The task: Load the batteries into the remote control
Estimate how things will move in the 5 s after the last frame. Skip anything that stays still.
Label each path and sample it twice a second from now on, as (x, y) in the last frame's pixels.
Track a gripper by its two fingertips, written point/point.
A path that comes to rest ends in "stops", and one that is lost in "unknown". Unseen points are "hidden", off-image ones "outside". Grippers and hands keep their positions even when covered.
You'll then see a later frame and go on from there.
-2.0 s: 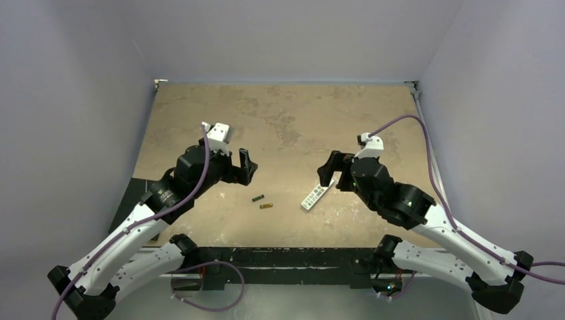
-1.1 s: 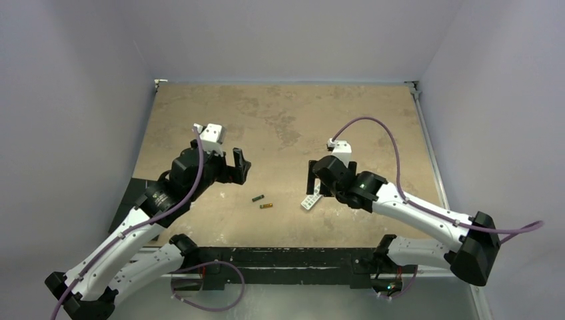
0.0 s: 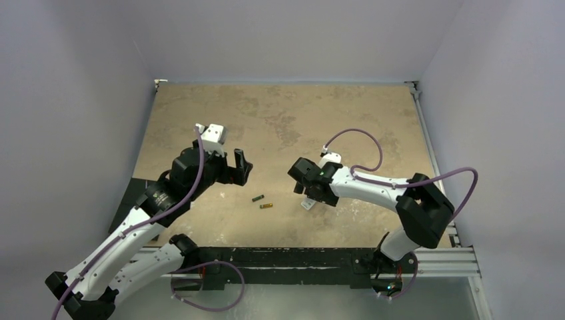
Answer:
white remote control: (318, 194) (318, 194) (317, 193) (316, 192) (315, 192) (315, 194) (312, 194) (300, 195) (289, 205) (279, 213) (277, 216)
robot's left gripper: (224, 157)/(252, 164) (225, 158)/(252, 165) (226, 158)/(253, 165) (226, 158)/(253, 165) (227, 158)/(253, 165) (229, 160)/(255, 167) (239, 166)/(264, 174) (249, 175)/(271, 182) (256, 189)/(275, 192) (262, 197)/(276, 198) (267, 203)/(274, 203)
robot's right gripper: (304, 190)/(328, 198) (305, 192)/(326, 200) (304, 192)/(322, 199) (305, 194)/(318, 199) (307, 195)/(317, 199) (309, 200)/(319, 201) (306, 201)/(317, 200) (296, 204)/(306, 200) (286, 214)/(293, 205) (282, 224)/(287, 212) (282, 228)/(286, 216)

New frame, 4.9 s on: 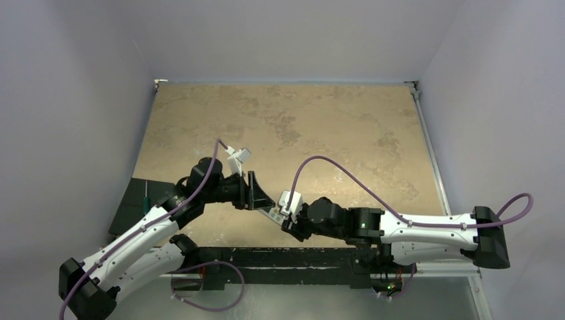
white remote control: (277, 216) (277, 216) (277, 213) (275, 209) (273, 206) (272, 203) (272, 201) (273, 199) (275, 198) (282, 197) (286, 190)
robot's left gripper: (266, 202)/(275, 203) (269, 204)/(272, 205) (270, 203)/(273, 203) (269, 202)/(271, 200) (268, 199)/(270, 196) (266, 197)/(269, 194) (266, 197)/(269, 193) (268, 196)/(270, 192) (267, 199)/(272, 190) (261, 201)/(271, 190) (255, 194)/(269, 190)
robot's right gripper: (282, 227)/(286, 216) (283, 226)/(287, 215) (284, 225)/(289, 211) (283, 223)/(291, 204) (282, 217)/(290, 198) (279, 220)/(286, 202) (283, 211)/(291, 195) (287, 203)/(290, 197) (288, 202)/(292, 197) stops

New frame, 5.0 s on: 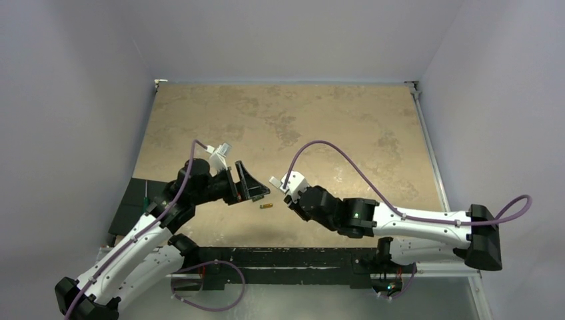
white remote control: (286, 189) (282, 198) (281, 206) (281, 214) (282, 221) (277, 219) (275, 217) (277, 218) (277, 217) (277, 210) (279, 204)
white battery cover: hidden hidden (290, 214) (292, 221) (292, 227) (287, 225) (285, 224) (287, 224) (288, 222) (289, 214) (292, 207)
robot's left gripper: (255, 194)/(269, 190) (259, 198)/(271, 199) (262, 199)/(272, 205) (265, 202)/(271, 211) (267, 202)/(270, 212) (267, 205)/(269, 215) (266, 207)/(268, 215) (267, 208)/(268, 213) (267, 209)/(268, 212) (267, 204)/(268, 206) (266, 199)/(267, 201)
robot's right gripper: (292, 202)/(296, 196) (288, 211)/(291, 205) (285, 219)/(286, 214) (282, 230)/(282, 225) (283, 231)/(282, 226) (282, 231)/(281, 226) (281, 230)/(280, 226) (279, 229)/(279, 225) (279, 228)/(279, 224) (285, 221)/(287, 209) (295, 210)/(303, 201)

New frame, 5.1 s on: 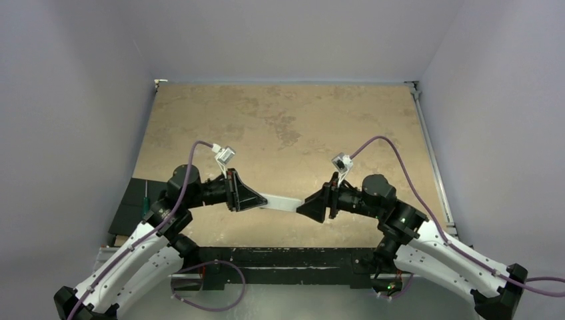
white battery cover: (292, 205) (294, 200) (295, 197) (295, 198) (294, 199) (295, 199) (298, 199) (301, 199) (306, 194) (307, 187) (312, 176)
robot's right gripper: (297, 208)/(305, 200) (298, 203)/(306, 198) (296, 198)/(302, 195) (296, 197)/(300, 195) (297, 197)/(300, 195) (299, 198)/(302, 196) (302, 199)/(304, 198) (306, 199)/(306, 199) (310, 196)/(310, 196) (309, 187)/(309, 187) (310, 174)/(310, 174)

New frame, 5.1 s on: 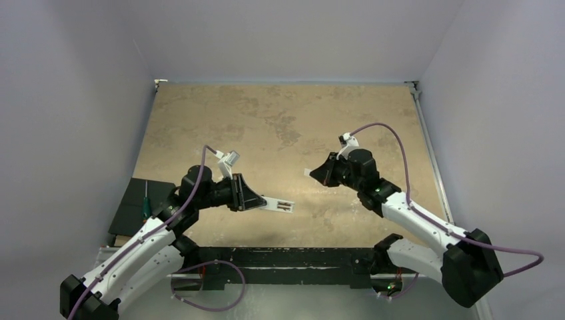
white remote control: (272, 204) (273, 207) (273, 208) (274, 209) (271, 215) (270, 220) stops
robot's left gripper: (263, 201)/(266, 201) (263, 203)/(266, 203) (263, 204)/(266, 204) (265, 205)/(267, 205) (263, 211)/(265, 211) (263, 217)/(265, 216) (263, 219)/(265, 217) (258, 224)/(265, 219) (252, 223)/(263, 217) (244, 220)/(257, 216) (240, 202)/(253, 198)
robot's right gripper: (312, 173)/(312, 173) (318, 174)/(318, 175) (321, 177)/(321, 177) (320, 177)/(325, 179) (324, 175)/(334, 178) (328, 173)/(339, 176) (328, 176)/(338, 177) (326, 177)/(336, 178) (316, 183)/(326, 182) (297, 188)/(308, 183) (282, 192)/(293, 183)

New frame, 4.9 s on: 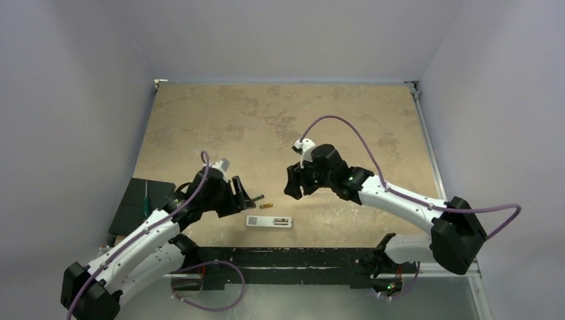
dark green battery: (258, 198) (258, 198) (258, 198) (258, 198) (258, 198) (258, 198) hidden (257, 199) hidden (258, 187) (275, 190)
robot's left gripper: (241, 209)/(254, 205) (234, 194)/(248, 192) stops
robot's right gripper: (285, 191)/(296, 183) (275, 198)/(283, 189) (265, 197)/(272, 187) (263, 197)/(269, 187) (260, 198)/(267, 187) (259, 201)/(265, 190) (258, 203)/(262, 193) (260, 199)/(261, 197) (262, 198)/(263, 197) (268, 194)/(269, 192) (283, 196)/(284, 195)

